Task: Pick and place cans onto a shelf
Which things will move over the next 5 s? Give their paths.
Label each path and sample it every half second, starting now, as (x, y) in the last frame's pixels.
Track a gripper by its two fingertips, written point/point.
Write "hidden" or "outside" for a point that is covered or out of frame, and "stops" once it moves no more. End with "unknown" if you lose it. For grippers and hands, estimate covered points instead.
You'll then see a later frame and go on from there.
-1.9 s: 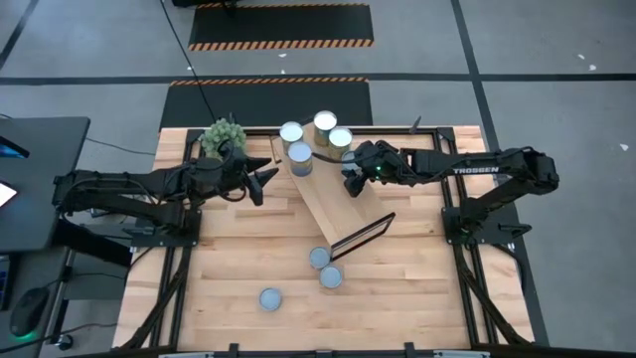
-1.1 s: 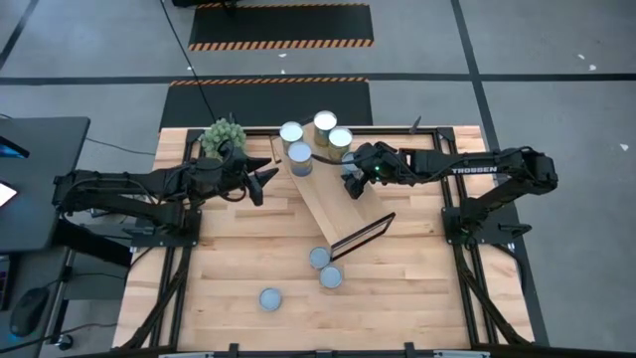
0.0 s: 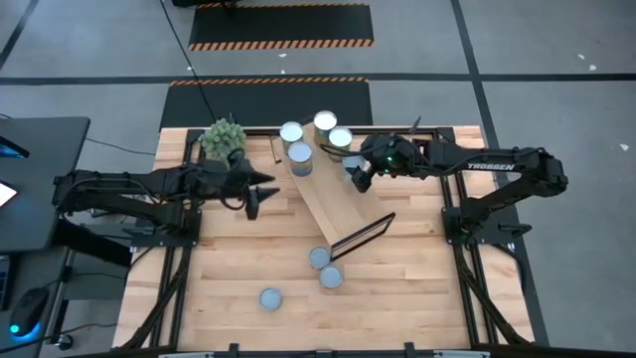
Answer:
short silver can: (331, 276) (331, 276) (331, 276) (331, 276) (331, 276) (331, 276) (297, 288) (286, 291) (286, 291) (290, 293) (298, 298)
robot's left gripper: (275, 179)/(280, 189) (273, 205)/(275, 220) (279, 231)/(277, 248) (286, 258)/(285, 274) (277, 276)/(277, 289) (275, 276)/(275, 288) (266, 269)/(267, 287) (272, 286)/(272, 308) (272, 289)/(272, 312) (289, 287)/(290, 310) (297, 290)/(296, 313)
robot's right gripper: (345, 168)/(360, 151) (350, 185)/(363, 165) (358, 234)/(367, 209) (366, 275)/(371, 249) (357, 315)/(363, 288) (342, 303)/(351, 279) (310, 306)/(316, 282) (344, 308)/(349, 284) (353, 312)/(359, 287) stops

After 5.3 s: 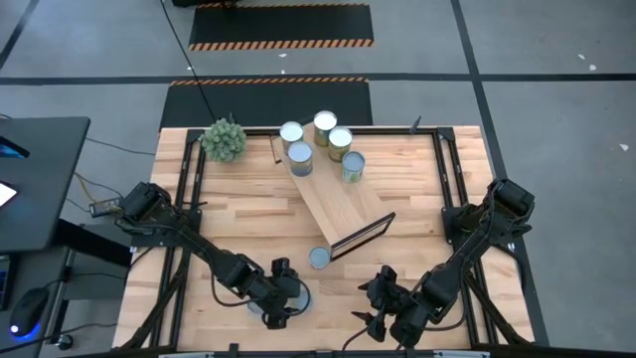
short silver can: (301, 299) (302, 301) (302, 301) (301, 301) (297, 299) (295, 268) (302, 226) (307, 199) (308, 188) stops
robot's left gripper: (300, 288)/(299, 311) (307, 279)/(309, 296) (304, 283)/(304, 295) (302, 286)/(302, 297) (299, 292)/(299, 292) (295, 258)/(295, 259) (292, 218)/(292, 218) (305, 180)/(306, 181) (302, 179)/(304, 179) (298, 178)/(307, 181) (304, 185)/(312, 196)
robot's right gripper: (352, 312)/(359, 288) (351, 313)/(358, 289) (350, 313)/(357, 289) (349, 311)/(356, 287) (350, 310)/(357, 286) (364, 293)/(371, 268) (370, 295)/(377, 270) (367, 292)/(375, 268) stops

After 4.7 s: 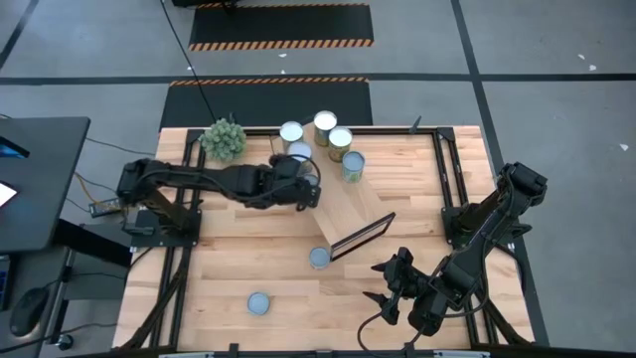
short can with reddish label: (319, 258) (319, 258) (319, 258) (319, 258) (319, 258) (316, 259) (314, 258) (319, 255) (318, 257) (311, 261) (302, 258)
robot's left gripper: (297, 176)/(308, 181) (306, 193)/(310, 207) (309, 190)/(307, 202) (308, 179)/(307, 191) (306, 249)/(304, 260) (302, 260)/(304, 275) (305, 253)/(311, 271) (309, 243)/(316, 257) (312, 251)/(316, 260) (308, 259)/(308, 260) (302, 250)/(302, 250)

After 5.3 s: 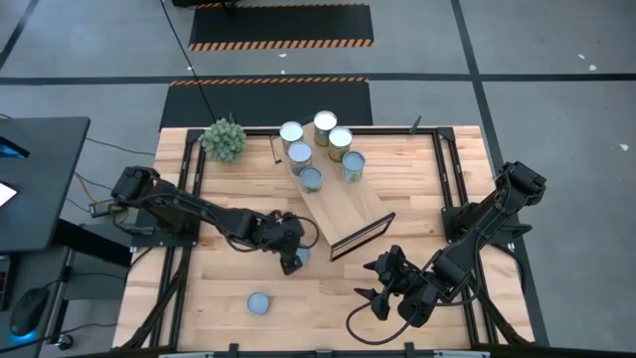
short can with reddish label: (299, 256) (297, 235) (305, 219) (312, 211) (335, 206) (356, 200) (365, 193) (357, 199) (353, 200) stops
robot's left gripper: (300, 245)/(300, 245) (295, 224)/(296, 224) (301, 207)/(301, 207) (307, 200)/(307, 200) (330, 203)/(330, 204) (348, 188)/(348, 188) (361, 182)/(361, 182) (351, 192)/(351, 193) (346, 188)/(347, 189) stops
robot's right gripper: (355, 289)/(364, 267) (355, 289)/(364, 266) (357, 287)/(365, 264) (365, 275)/(372, 251) (371, 262)/(377, 239) (378, 253)/(382, 230) (392, 211)/(397, 188) (411, 205)/(409, 180) (406, 217)/(405, 190) (404, 213)/(404, 187) (401, 217)/(403, 189)

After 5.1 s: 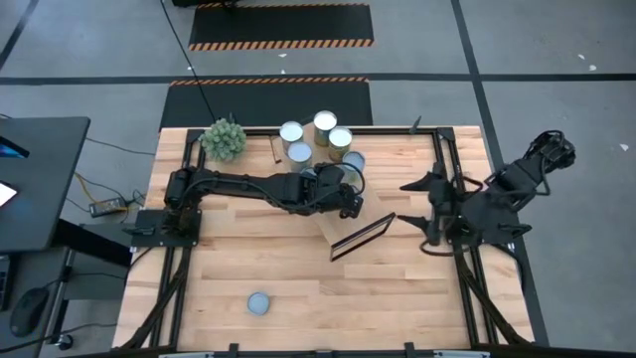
short can with reddish label: (351, 199) (350, 198) (350, 198) (350, 198) (350, 198) (350, 198) (350, 198) (351, 198) (351, 198) (356, 197) (366, 191)
robot's left gripper: (342, 188)/(343, 188) (340, 185)/(346, 187) (346, 193)/(350, 199) (337, 187)/(339, 191) (333, 179)/(334, 182) (334, 181)/(335, 183) (337, 187)/(338, 189) (338, 193)/(338, 195) (337, 195)/(337, 197) (345, 204)/(345, 206) (356, 195)/(356, 197)
robot's right gripper: (397, 216)/(401, 189) (389, 219)/(392, 192) (389, 220)/(391, 193) (384, 216)/(389, 190) (369, 205)/(375, 181) (362, 202)/(369, 178) (361, 199)/(368, 175) (362, 192)/(370, 169) (372, 193)/(380, 169) (375, 199)/(382, 174) (379, 194)/(387, 170)

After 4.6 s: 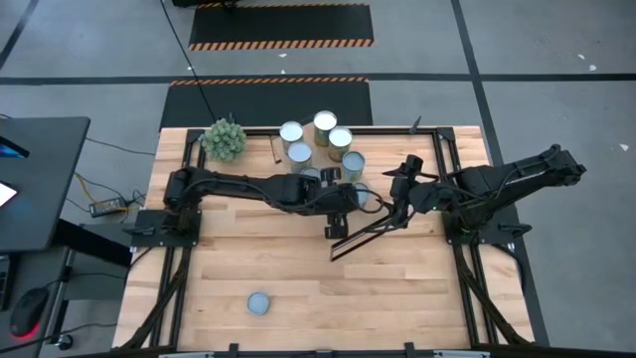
short can with reddish label: (358, 197) (368, 190) (368, 189) (365, 185) stops
robot's left gripper: (349, 200)/(349, 203) (356, 195)/(356, 197) (355, 194)/(356, 197) (353, 190)/(353, 193) (343, 186)/(343, 189) (338, 183)/(339, 185) (333, 174)/(334, 177) (333, 178)/(334, 181) (309, 241)/(309, 244) (272, 292)/(272, 296) (242, 321)/(248, 335)
robot's right gripper: (376, 199)/(382, 174) (379, 195)/(386, 171) (375, 197)/(382, 174) (373, 190)/(381, 168) (372, 190)/(380, 167) (368, 192)/(376, 169) (364, 190)/(372, 167) (364, 190)/(371, 166) (373, 195)/(379, 170) (382, 191)/(389, 166) (380, 192)/(387, 167)

